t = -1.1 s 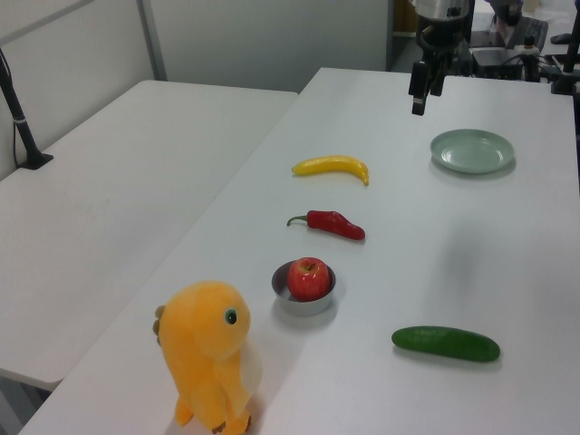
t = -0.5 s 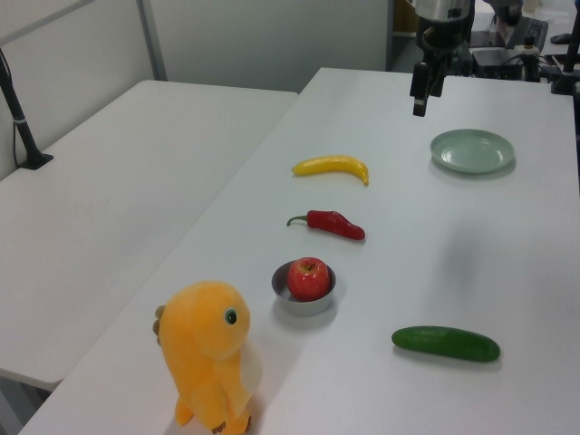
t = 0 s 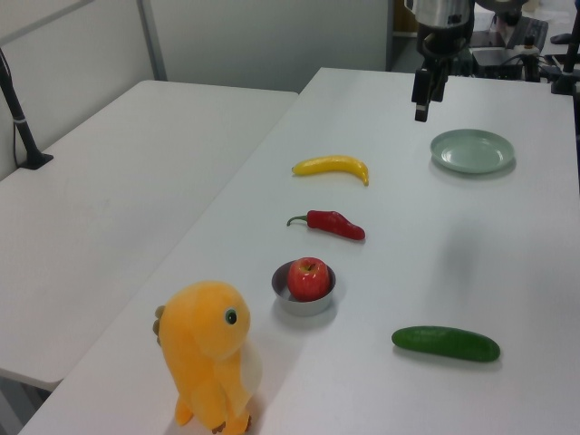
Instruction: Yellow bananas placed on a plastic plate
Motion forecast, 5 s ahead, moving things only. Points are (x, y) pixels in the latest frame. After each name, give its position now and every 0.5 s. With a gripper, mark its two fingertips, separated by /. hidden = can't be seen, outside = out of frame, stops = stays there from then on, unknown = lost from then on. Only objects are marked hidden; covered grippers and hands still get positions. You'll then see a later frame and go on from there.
yellow banana: (333, 167) (333, 167) (333, 167) (333, 167) (333, 166) (333, 160) (349, 145) (399, 133) (436, 129) (449, 125) (458, 135)
gripper: (434, 102)/(419, 120) (407, 106)/(394, 124) (385, 124)/(371, 144) (363, 143)/(349, 162) (355, 158)/(346, 170) (352, 160)/(347, 167) (366, 141)/(362, 148) (414, 125)/(411, 133) (455, 118)/(453, 126) (467, 115)/(465, 123) (473, 105)/(469, 122)

